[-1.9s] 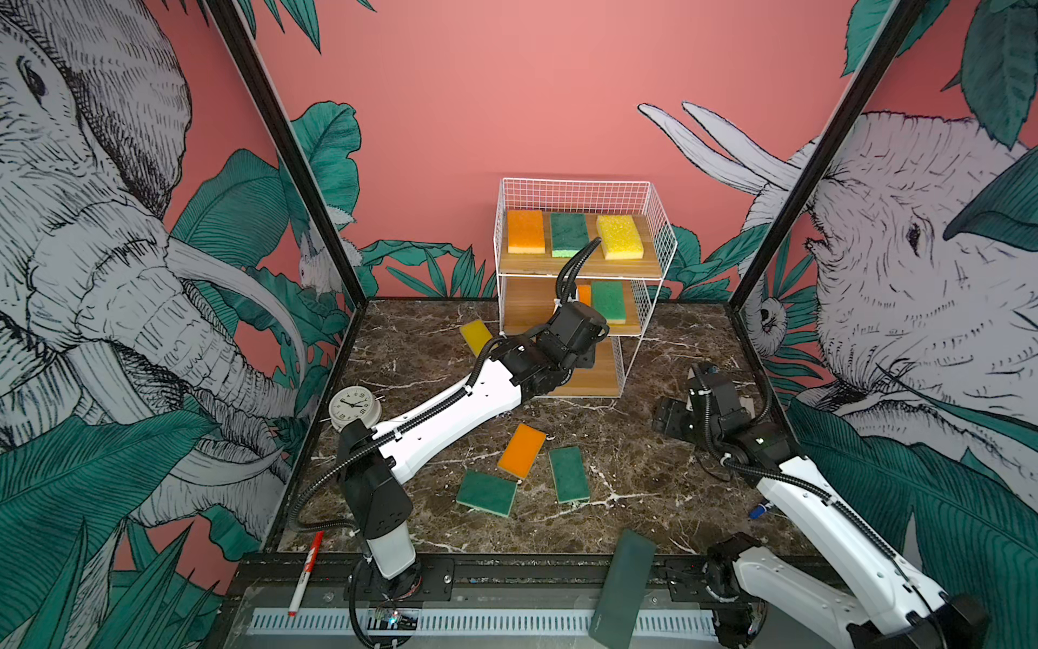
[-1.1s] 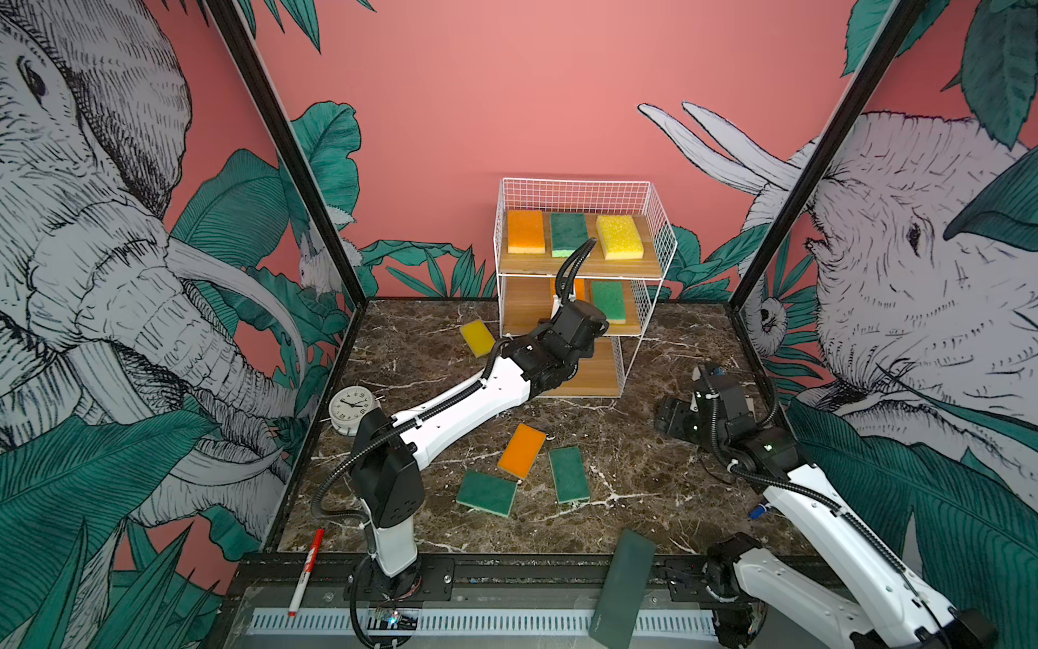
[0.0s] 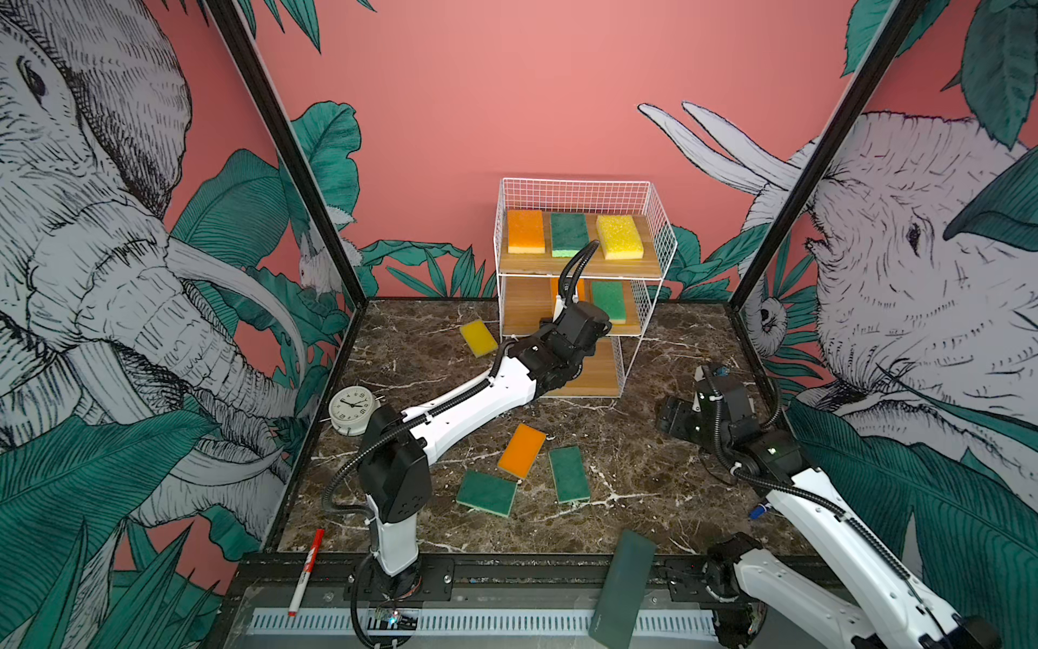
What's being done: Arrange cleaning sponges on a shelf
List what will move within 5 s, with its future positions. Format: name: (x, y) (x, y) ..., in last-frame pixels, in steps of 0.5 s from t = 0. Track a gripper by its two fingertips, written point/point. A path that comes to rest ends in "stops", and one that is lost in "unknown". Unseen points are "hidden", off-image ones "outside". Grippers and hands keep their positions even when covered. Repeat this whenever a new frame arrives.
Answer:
robot's left gripper: (555, 320)/(583, 320) (554, 318)/(584, 318) (552, 318)/(585, 319) (525, 326)/(560, 327) (484, 346)/(512, 346) (462, 349)/(490, 348) stops
robot's right gripper: (656, 406)/(691, 417) (657, 406)/(691, 417) (657, 406)/(691, 417) (650, 401)/(665, 405) (591, 359)/(594, 359) (561, 340)/(564, 340) (559, 326)/(563, 325) stops

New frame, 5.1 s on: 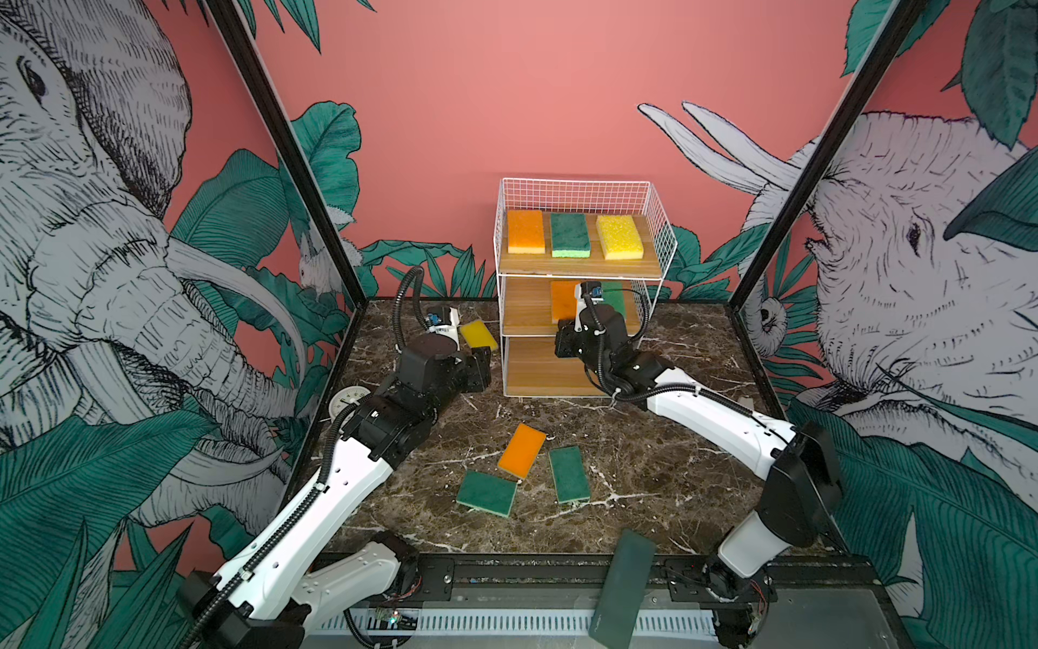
orange sponge: (521, 451) (521, 451) (521, 451) (521, 451) (521, 451) (521, 451) (521, 451) (524, 450) (526, 428) (527, 379) (538, 329)
robot's left gripper: (462, 352)/(488, 349) (460, 353)/(489, 351) (469, 401)/(504, 406) (486, 443)/(517, 458) (489, 450)/(518, 467) (494, 454)/(528, 474) (500, 462)/(531, 479) (501, 462)/(529, 475) (504, 460)/(521, 468) (507, 404)/(528, 408) (520, 351)/(545, 354)
robot's right gripper: (558, 322)/(563, 322) (552, 330)/(560, 329) (565, 361)/(598, 356) (643, 412)/(685, 417) (659, 445)/(700, 458) (652, 445)/(693, 459) (654, 444)/(694, 458) (657, 447)/(698, 462) (662, 449)/(702, 464) (664, 437)/(705, 450) (651, 422)/(693, 429)

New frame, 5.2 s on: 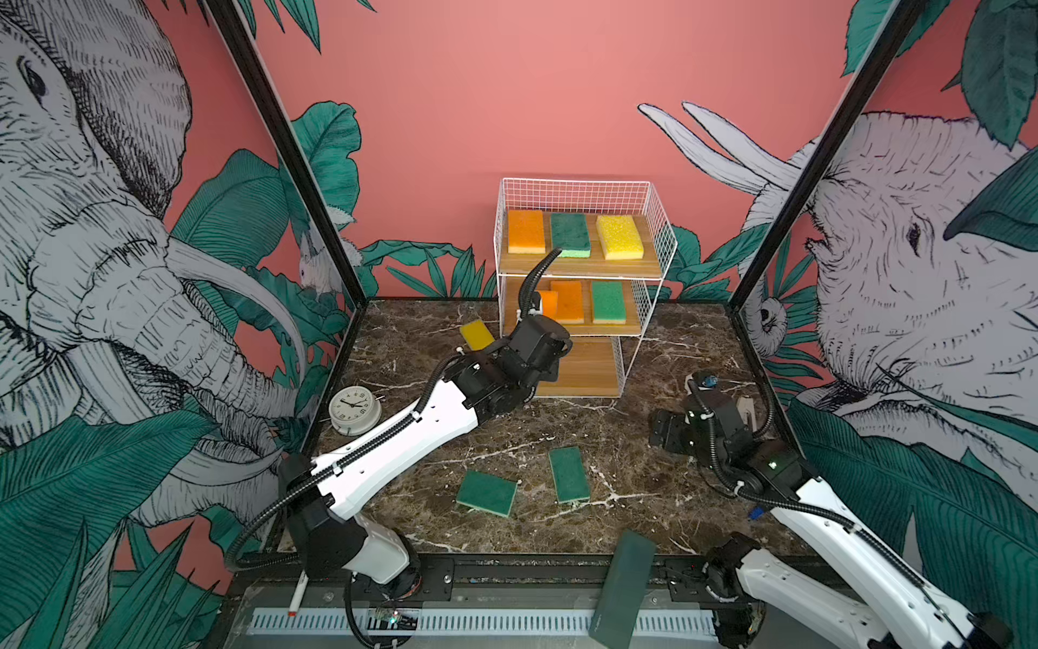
robot's left gripper: (524, 342)/(549, 344) (520, 328)/(544, 329) (522, 326)/(545, 326) (514, 322)/(538, 320) (520, 323)/(544, 321) (513, 322)/(544, 319) (510, 323)/(545, 319) (509, 324)/(534, 320) (516, 333)/(522, 333) (523, 333)/(529, 332) (525, 328)/(531, 327)

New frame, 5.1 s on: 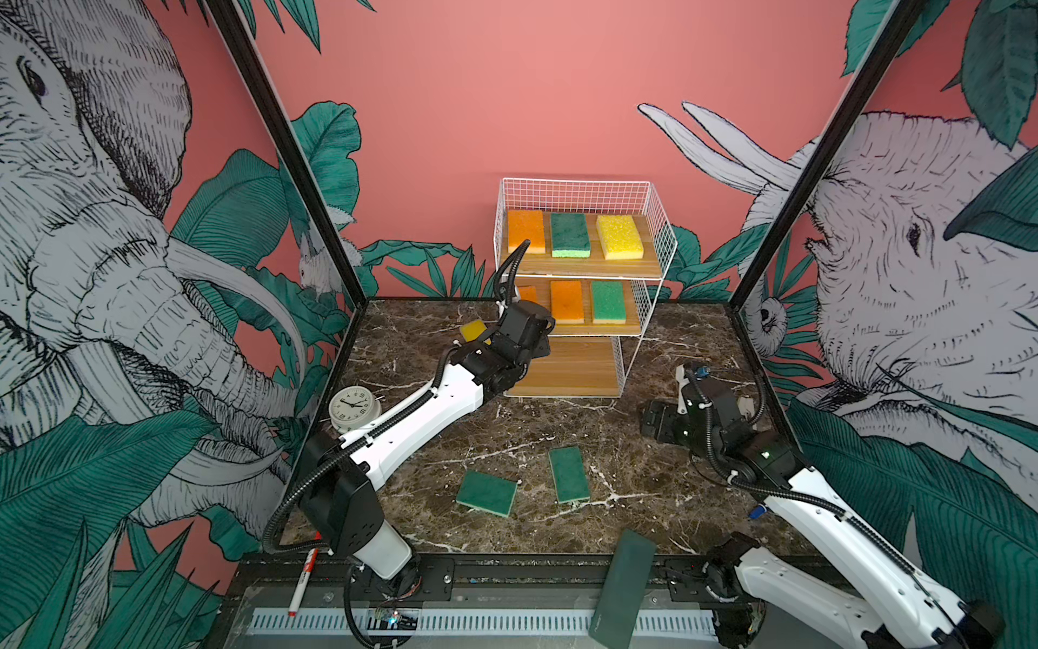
robot's left gripper: (524, 329)/(531, 327) (521, 327)/(527, 326) (521, 323)/(528, 321) (519, 324)/(526, 322) (517, 324)/(525, 322) (517, 324)/(526, 321) (516, 324)/(529, 322) (466, 362)/(493, 360) (427, 386)/(456, 378) (436, 360)/(464, 352) (448, 334)/(474, 326)
robot's right gripper: (639, 408)/(676, 414) (639, 408)/(677, 414) (639, 409)/(677, 415) (639, 410)/(677, 416) (639, 410)/(677, 416) (639, 410)/(677, 416) (640, 410)/(678, 416) (642, 422)/(682, 428) (641, 410)/(681, 418) (655, 402)/(696, 414) (658, 394)/(697, 410)

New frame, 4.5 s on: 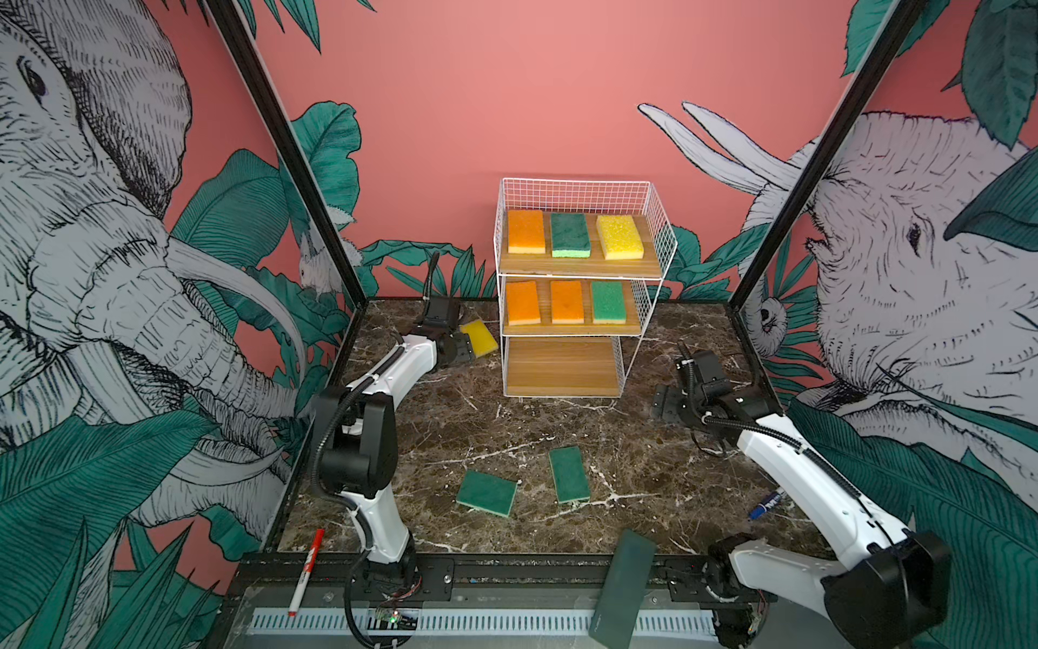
yellow sponge: (478, 337) (478, 337) (478, 337) (479, 338) (482, 339) (478, 343) (464, 357) (462, 358) hidden hidden hidden
robot's left gripper: (436, 360)/(464, 352) (448, 334)/(474, 326) (452, 337)/(477, 328) (464, 339)/(490, 331) (467, 348)/(494, 338) (467, 351)/(491, 342) (447, 369)/(473, 360) (444, 364)/(475, 357) (448, 374)/(481, 367) stops

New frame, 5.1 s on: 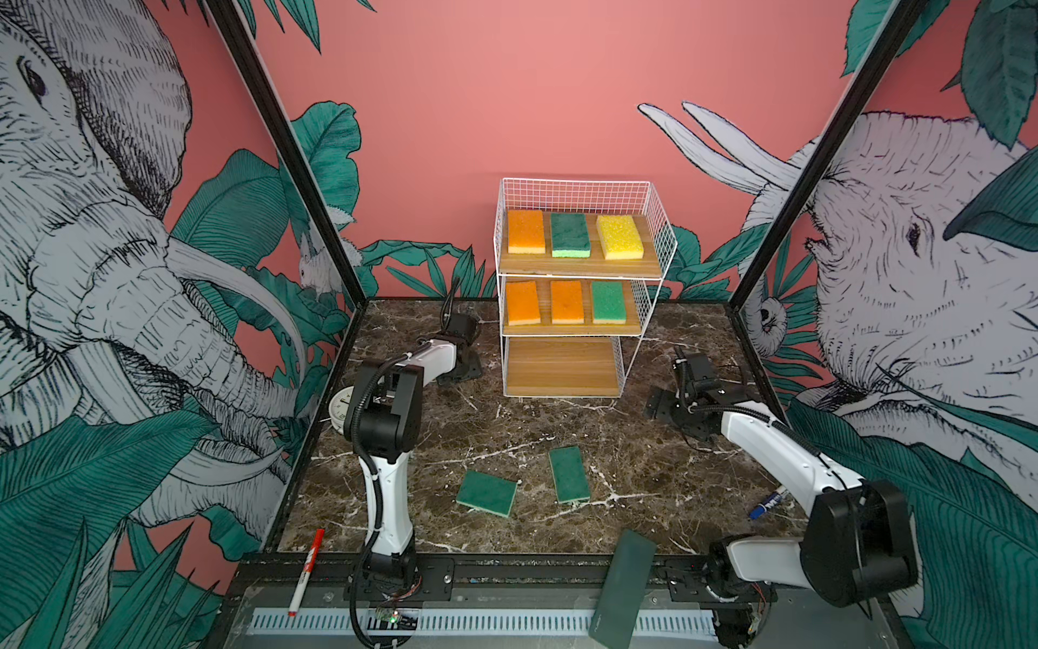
yellow sponge: hidden (454, 372) (465, 394) (504, 414) (527, 417) (527, 397) (527, 377) (529, 369) stops
robot's left gripper: (449, 378)/(473, 372) (440, 398)/(466, 392) (449, 424)/(476, 422) (479, 451)/(506, 453) (514, 439)/(540, 441) (511, 415)/(537, 417) (512, 404)/(538, 405) (515, 394)/(541, 395) (512, 388)/(537, 388) stops
robot's right gripper: (648, 409)/(685, 425) (651, 417)/(687, 434) (661, 429)/(696, 449) (668, 440)/(703, 460) (671, 445)/(707, 466) (671, 448)/(707, 468) (671, 451)/(706, 471) stops

